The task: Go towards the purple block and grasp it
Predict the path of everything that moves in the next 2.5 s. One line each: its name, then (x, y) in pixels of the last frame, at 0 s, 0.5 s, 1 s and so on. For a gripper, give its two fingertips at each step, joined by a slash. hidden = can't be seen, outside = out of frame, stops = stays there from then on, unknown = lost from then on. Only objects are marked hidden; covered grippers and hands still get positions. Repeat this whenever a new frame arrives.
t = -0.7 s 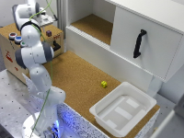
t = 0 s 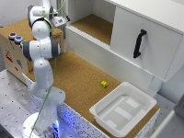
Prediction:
gripper: (54, 27)/(45, 31) (55, 27)/(47, 31) (52, 28)/(46, 31) (49, 30)/(46, 31) (53, 28)/(49, 29) (59, 30)/(55, 31)

